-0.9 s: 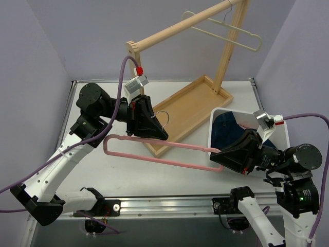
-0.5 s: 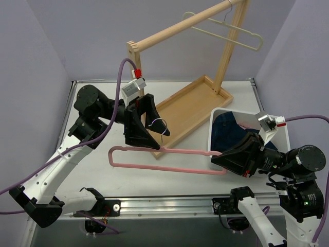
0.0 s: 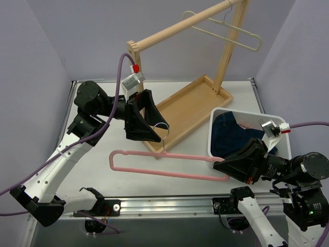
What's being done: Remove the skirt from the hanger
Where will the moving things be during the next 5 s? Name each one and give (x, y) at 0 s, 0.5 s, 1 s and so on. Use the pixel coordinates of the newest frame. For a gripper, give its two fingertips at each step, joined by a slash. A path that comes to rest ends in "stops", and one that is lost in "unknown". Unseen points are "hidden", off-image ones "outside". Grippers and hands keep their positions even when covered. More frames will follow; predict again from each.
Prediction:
pink hanger: (168, 163) (169, 166) (169, 166) (171, 165) (173, 159) (179, 142) (188, 125) (193, 103) (190, 74) (191, 58) (185, 54)
robot's left gripper: (170, 127)/(162, 140) (169, 127)/(163, 136) (165, 131)/(165, 131) (167, 118)/(159, 128) (160, 117)/(158, 122) (144, 120)/(150, 129) (120, 117)/(135, 122) (114, 115)/(131, 119) (117, 117)/(134, 119) (120, 115)/(137, 117) (120, 116)/(136, 118)
robot's right gripper: (214, 165)/(214, 165) (213, 166)/(213, 166) (213, 166)/(213, 166) (212, 164)/(212, 164) (211, 160)/(211, 160) (214, 144)/(214, 144) (218, 128)/(218, 128) (217, 102)/(217, 102) (215, 74)/(215, 74) (222, 62)/(222, 62) (210, 60)/(210, 60)

